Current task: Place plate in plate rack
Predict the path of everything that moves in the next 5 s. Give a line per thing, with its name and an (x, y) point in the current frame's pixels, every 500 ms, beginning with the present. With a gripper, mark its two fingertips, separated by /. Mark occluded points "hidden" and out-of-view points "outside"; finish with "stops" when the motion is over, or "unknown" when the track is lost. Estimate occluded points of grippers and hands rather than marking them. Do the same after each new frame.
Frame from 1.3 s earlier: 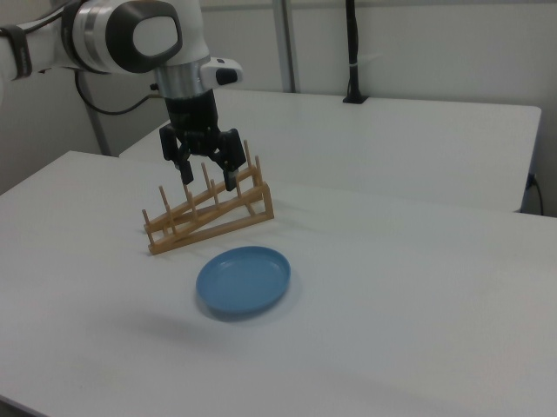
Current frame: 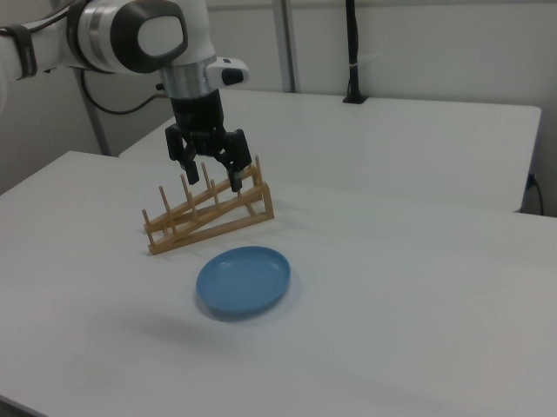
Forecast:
blue plate: (244, 281) (244, 281) (244, 281) (244, 281) (244, 281) (243, 279) (243, 277) (244, 276) (248, 261) (247, 196) (221, 161)
gripper: (237, 190)/(198, 184) (263, 209)/(224, 203) (296, 246)/(258, 240) (299, 276)/(266, 271) (301, 288)/(271, 284) (295, 290)/(278, 288) (289, 288)/(284, 287) (289, 283)/(286, 283) (291, 256)/(289, 256) (290, 184)/(287, 184) (256, 110)/(254, 111)

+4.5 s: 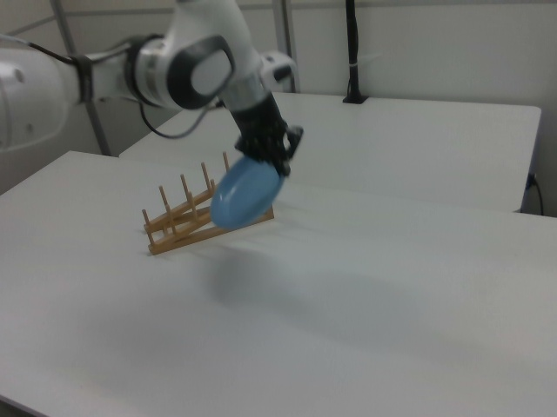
blue plate: (247, 190) (218, 159) (189, 128) (172, 138) (154, 148) (151, 153) (157, 156) (164, 164) (171, 176) (178, 188) (180, 190)
gripper: (288, 176)/(286, 176) (252, 107)/(250, 108) (215, 96)/(214, 97) (182, 100)/(181, 101) (163, 108)/(162, 109) (154, 122)/(153, 124) (154, 128)/(153, 129) (171, 118)/(171, 120) (179, 137)/(178, 138) (177, 140)/(173, 148) (170, 128)/(158, 155)

